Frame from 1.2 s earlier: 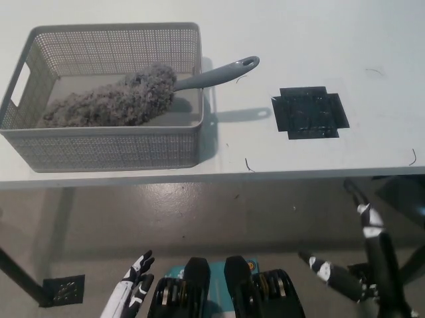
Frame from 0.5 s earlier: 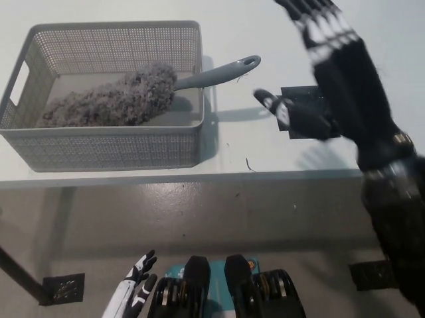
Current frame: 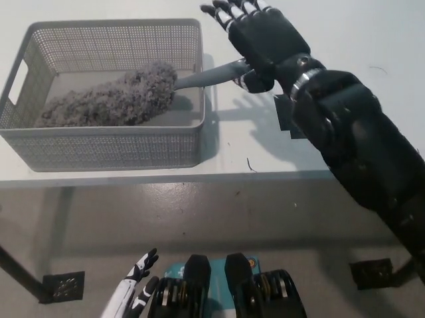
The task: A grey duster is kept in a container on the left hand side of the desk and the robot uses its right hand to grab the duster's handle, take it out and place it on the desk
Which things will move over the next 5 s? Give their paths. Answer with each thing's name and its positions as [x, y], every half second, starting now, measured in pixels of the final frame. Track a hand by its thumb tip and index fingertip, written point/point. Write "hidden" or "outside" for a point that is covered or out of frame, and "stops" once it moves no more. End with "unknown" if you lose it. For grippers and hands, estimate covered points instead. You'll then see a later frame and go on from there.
grey fluffy duster: [133, 97] [133, 97] [133, 97] [133, 97] [133, 97] [133, 97] [133, 97] [117, 83] [114, 79] [184, 34] [271, 12]
left robot hand: [155, 278]/[155, 250] [161, 281]/[157, 254] [163, 280]/[158, 253] [157, 283]/[157, 250] [158, 282]/[158, 248] [158, 282]/[158, 248] [160, 280]/[160, 247] [162, 280]/[161, 249] [163, 280]/[161, 250] [163, 280]/[163, 252] [163, 280]/[164, 254]
right robot hand: [235, 80]/[202, 8] [258, 92]/[230, 33] [252, 87]/[224, 27] [228, 84]/[201, 27] [242, 81]/[218, 32] [239, 84]/[218, 40] [227, 80]/[208, 40] [236, 86]/[225, 65] [246, 89]/[238, 72] [257, 96]/[262, 78] [273, 91]/[274, 77]

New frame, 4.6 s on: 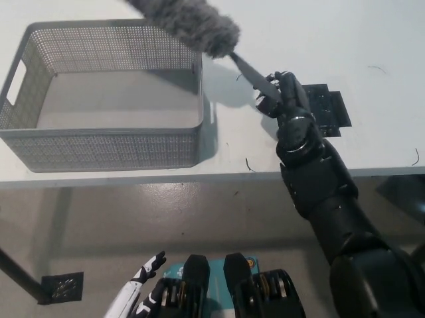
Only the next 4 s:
grey fluffy duster: [198, 25] [290, 9] [376, 12] [312, 60] [281, 99] [276, 106] stops
left robot hand: [163, 280]/[163, 252] [163, 280]/[164, 254] [150, 304]/[154, 269] [143, 309]/[141, 273] [137, 306]/[134, 269] [136, 305]/[133, 268] [135, 303]/[135, 267] [138, 301]/[139, 266] [142, 299]/[143, 265]
right robot hand: [259, 97]/[267, 79] [276, 90]/[276, 77] [346, 44]/[345, 28] [359, 118]/[368, 100] [358, 171]/[355, 118] [411, 124]/[401, 74] outside [330, 254]/[377, 176] [281, 292]/[320, 213]

